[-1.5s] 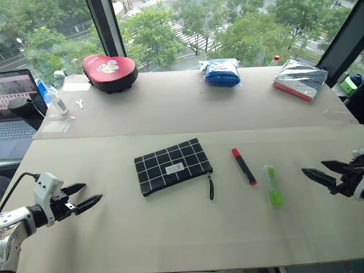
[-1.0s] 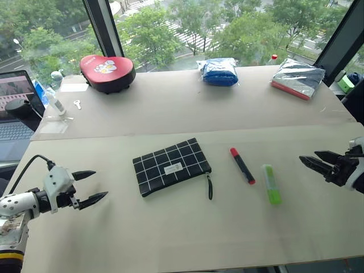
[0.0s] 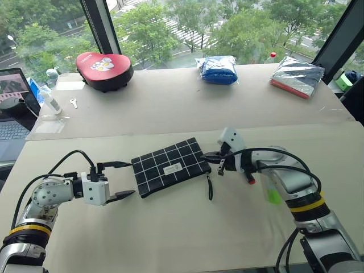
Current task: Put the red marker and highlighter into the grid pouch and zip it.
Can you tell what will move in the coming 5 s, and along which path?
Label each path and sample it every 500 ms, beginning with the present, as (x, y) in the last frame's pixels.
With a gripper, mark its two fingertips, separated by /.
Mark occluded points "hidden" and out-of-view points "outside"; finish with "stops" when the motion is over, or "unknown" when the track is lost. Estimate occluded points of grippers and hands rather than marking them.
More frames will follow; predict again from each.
black grid pouch: (172, 167) (173, 167) (173, 167) (174, 165) (175, 163) (181, 156) (177, 135) (175, 133) (176, 132) (178, 132) (181, 134)
left gripper: (133, 164)/(135, 191) (141, 166)/(143, 191) (150, 167)/(151, 192) (154, 168)/(155, 187) (157, 177)/(156, 181) (164, 173)/(163, 176) (161, 146)/(163, 148) (160, 145)/(162, 147) (162, 146)/(164, 149) stops
right gripper: (203, 154)/(200, 158) (203, 158)/(200, 161) (203, 162)/(200, 165) (204, 164)/(201, 167) (205, 166)/(202, 169) (221, 119)/(210, 129) (226, 137)/(214, 144) (216, 132)/(204, 139) (206, 130)/(197, 134) (194, 134)/(192, 137) (173, 146)/(170, 148)

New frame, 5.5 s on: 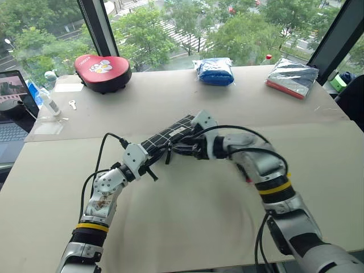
black grid pouch: (177, 133) (180, 135) (189, 135) (191, 135) (188, 136) (192, 138) (197, 139) (196, 139) (195, 139) (192, 138) (190, 138)
green highlighter: hidden (272, 184) (272, 184) (272, 184) (276, 181) (256, 165) (230, 145) (231, 147) (234, 146) hidden hidden
left gripper: (164, 146)/(166, 149) (167, 147)/(169, 150) (176, 147)/(177, 150) (178, 147)/(180, 150) (175, 147)/(176, 150) (176, 148)/(178, 151) stops
right gripper: (175, 144)/(172, 149) (252, 143)/(241, 155) (285, 173)/(268, 179) (281, 179)/(264, 183) (276, 179)/(269, 181) (256, 162)/(250, 167) (231, 142)/(225, 150) (233, 143)/(228, 152) (237, 143)/(232, 151) (217, 139)/(212, 149) (195, 135)/(191, 147)

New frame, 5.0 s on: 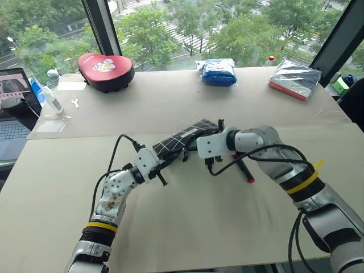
red and black marker: (243, 165) (243, 165) (243, 165) (243, 165) (243, 165) (241, 163) (224, 147) (221, 145) (216, 143) hidden hidden
right gripper: (195, 135)/(191, 147) (201, 118)/(196, 146) (235, 144)/(225, 164) (243, 155)/(228, 168) (243, 162)/(234, 169) (241, 163)/(238, 165) (227, 145)/(224, 152) (224, 143)/(221, 148) (211, 138)/(209, 144) (195, 138)/(193, 143) (192, 147)/(187, 154)

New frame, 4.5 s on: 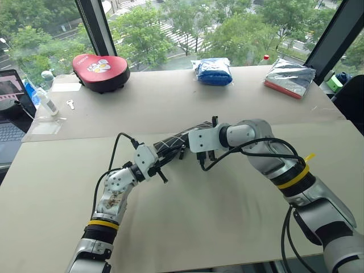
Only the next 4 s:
black grid pouch: (192, 138) (192, 139) (193, 141) (192, 140) (192, 140) (198, 141) (205, 143) (207, 151) (208, 159)
left gripper: (177, 148)/(179, 151) (177, 149)/(179, 152) (177, 149)/(179, 152) (178, 149)/(179, 152) (178, 149)/(180, 151) (179, 149)/(181, 152) (181, 149)/(183, 152) (184, 156)/(185, 160) (187, 162)/(187, 168)
right gripper: (195, 138)/(193, 143) (192, 147)/(187, 154) (189, 157)/(181, 166) (187, 158)/(180, 164) (184, 151)/(181, 155) (209, 149)/(207, 152) (251, 147)/(249, 150) (265, 159)/(260, 164) (278, 170)/(271, 177)

